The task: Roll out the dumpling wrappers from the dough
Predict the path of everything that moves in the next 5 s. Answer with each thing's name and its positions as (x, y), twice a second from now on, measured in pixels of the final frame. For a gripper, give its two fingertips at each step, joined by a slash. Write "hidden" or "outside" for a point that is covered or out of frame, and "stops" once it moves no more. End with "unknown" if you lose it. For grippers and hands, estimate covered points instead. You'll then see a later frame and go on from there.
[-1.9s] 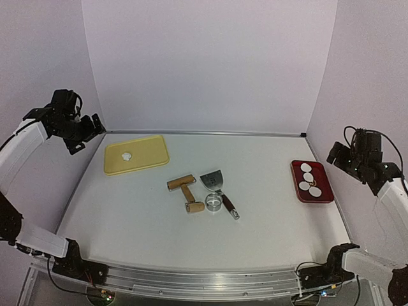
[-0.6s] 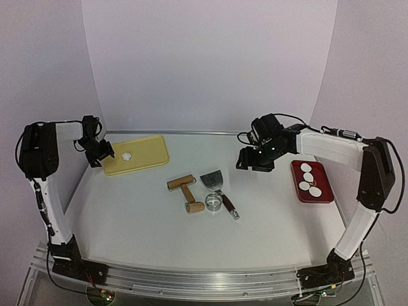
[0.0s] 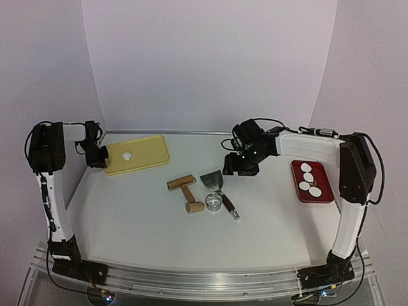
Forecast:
yellow tray: (137, 155) (131, 166) (126, 174) (136, 180) (156, 189) (175, 198) (180, 201) stops
white dough lump: (127, 156) (120, 168) (116, 175) (126, 180) (142, 186) (181, 197) (195, 201) (198, 200) (201, 199) stops
wooden double-ended roller: (187, 192) (187, 192) (188, 193) (196, 190) (212, 152) (223, 158) (225, 166) (222, 171) (219, 176) (216, 178) (208, 142)
metal scraper with wooden handle: (219, 191) (219, 191) (219, 191) (231, 186) (231, 184) stops
metal ring cutter: (214, 202) (214, 202) (214, 202) (224, 196) (234, 197) stops
robot's left gripper: (104, 167)/(105, 166) (96, 180)/(97, 180) (88, 183)/(89, 183) (95, 185)/(96, 185) (115, 192)/(116, 192) (137, 206)/(142, 207) (140, 169)/(164, 164) (184, 167)/(197, 152) (209, 183)/(217, 172) (213, 180)/(216, 174) (198, 140)/(200, 136)
robot's right gripper: (224, 172)/(239, 173) (193, 173)/(207, 169) (186, 200)/(197, 194) (196, 193)/(200, 191) (213, 159)/(218, 157) (223, 169)/(228, 167) (227, 172)/(232, 169) (216, 179)/(221, 175) (220, 185)/(224, 181) (216, 187)/(230, 174) (237, 137)/(255, 145)

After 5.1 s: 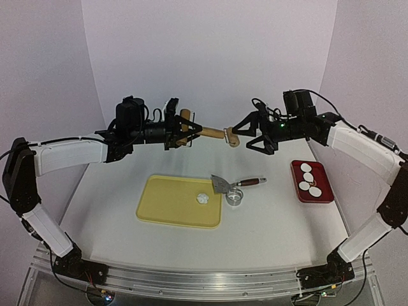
wooden double-ended roller: (205, 132) (208, 133) (208, 139) (212, 133) (217, 134) (230, 170) (230, 184) (219, 184) (214, 185) stops
robot's left gripper: (199, 133)/(201, 128) (202, 135)/(203, 130) (201, 143)/(203, 137) (207, 135)/(207, 128) (209, 130)/(210, 124) (166, 168)/(183, 151) (130, 197)/(149, 190) (133, 195)/(145, 193) (139, 196)/(144, 195) (143, 195)/(144, 195) (143, 194)/(144, 194)
robot's right gripper: (233, 131)/(247, 145) (227, 130)/(230, 140) (228, 141)/(231, 146) (221, 125)/(225, 139) (223, 123)/(224, 130) (235, 158)/(239, 164) (236, 176)/(240, 181) (221, 175)/(226, 180) (218, 178)/(223, 184) stops

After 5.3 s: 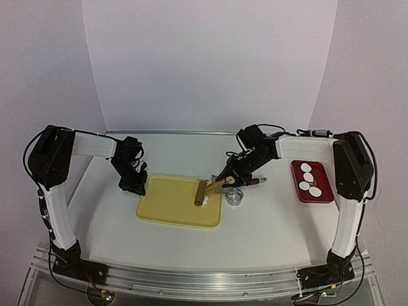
wooden double-ended roller: (213, 187) (213, 187) (213, 188) (215, 189) (218, 189) (220, 189) (219, 189) (215, 189) (211, 189) (203, 190) (196, 195)
robot's right gripper: (219, 181)/(224, 187) (222, 182)/(227, 188) (218, 184)/(223, 189) (222, 185)/(227, 189) (226, 185)/(231, 190) (229, 186)/(234, 191) (225, 188)/(230, 192) (222, 188)/(227, 193) (218, 189)/(223, 193) (207, 191)/(212, 195) (199, 186)/(205, 188)

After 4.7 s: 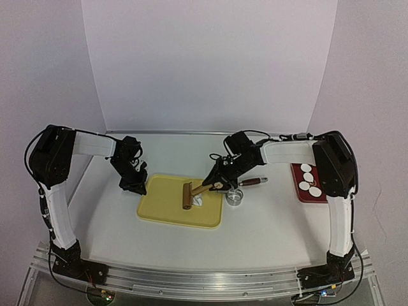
yellow tray: (182, 200) (182, 199) (182, 198) (182, 198) (182, 198) (183, 200) (185, 204) (186, 207) (191, 212) stops
white dough lump: (196, 200) (205, 195) (200, 196) (200, 195) (202, 195) (202, 199) (201, 206) (200, 214) (195, 225) stops
wooden double-ended roller: (200, 191) (195, 197) (201, 169) (220, 162) (224, 163) (225, 166) (226, 170) (227, 175) (219, 194) (198, 208) (200, 212)
metal scraper with wooden handle: (235, 184) (235, 184) (235, 184) (235, 184) (235, 184) (238, 184) (241, 184) (245, 185) stops
metal ring cutter: (234, 197) (234, 197) (234, 197) (234, 197) (234, 197) (241, 201) (253, 207) (263, 213) stops
robot's left gripper: (144, 194)/(145, 193) (145, 193)/(145, 193) (142, 187)/(148, 187) (130, 190)/(143, 185) (129, 213)/(139, 206) (139, 216)/(144, 212) (141, 210)/(142, 209) (143, 195)/(143, 195) (161, 185)/(164, 185) (155, 193)/(167, 192) (159, 202)/(167, 200)
robot's right gripper: (206, 190)/(212, 194) (196, 188)/(202, 189) (201, 161)/(207, 163) (222, 154)/(229, 152) (224, 154)/(232, 152) (224, 157)/(231, 155) (226, 157)/(232, 155) (228, 167)/(235, 164) (220, 189)/(226, 184) (198, 204)/(203, 198) (197, 207)/(203, 202)

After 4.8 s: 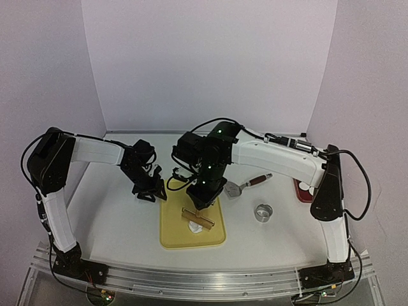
wooden double-ended roller: (200, 210) (200, 213) (200, 214) (201, 213) (201, 213) (201, 213) (199, 215) (194, 219) (193, 214) (200, 212) (204, 212)
robot's left gripper: (155, 200)/(166, 198) (160, 203)/(166, 202) (164, 200)/(165, 200) (166, 199)/(167, 199) (167, 198)/(167, 198) (167, 198)/(168, 198) (168, 198)/(168, 197) (168, 198)/(169, 197) (168, 197)/(169, 197) (165, 199)/(171, 198) (163, 202)/(168, 202)
robot's right gripper: (199, 206)/(204, 201) (198, 211)/(204, 206) (198, 208)/(204, 203) (200, 207)/(206, 203) (201, 208)/(208, 205) (201, 208)/(208, 205) (199, 208)/(206, 206) (195, 210)/(201, 209) (190, 208)/(197, 207) (212, 194)/(219, 195) (208, 202)/(214, 204)

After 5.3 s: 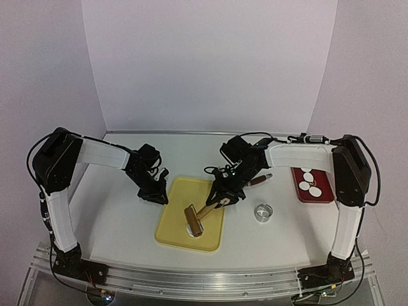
wooden double-ended roller: (203, 213) (200, 214) (208, 214) (211, 213) (215, 212) (207, 213) (208, 214) (205, 216) (198, 218) (198, 221) (200, 222)
robot's right gripper: (209, 204)/(215, 206) (206, 206)/(212, 209) (214, 206)/(220, 208) (212, 207)/(218, 210) (222, 206)/(227, 209) (213, 207)/(219, 209) (216, 207)/(222, 210) (206, 211)/(211, 213) (207, 212)/(213, 214) (207, 213)/(213, 215) (209, 215)/(214, 217)

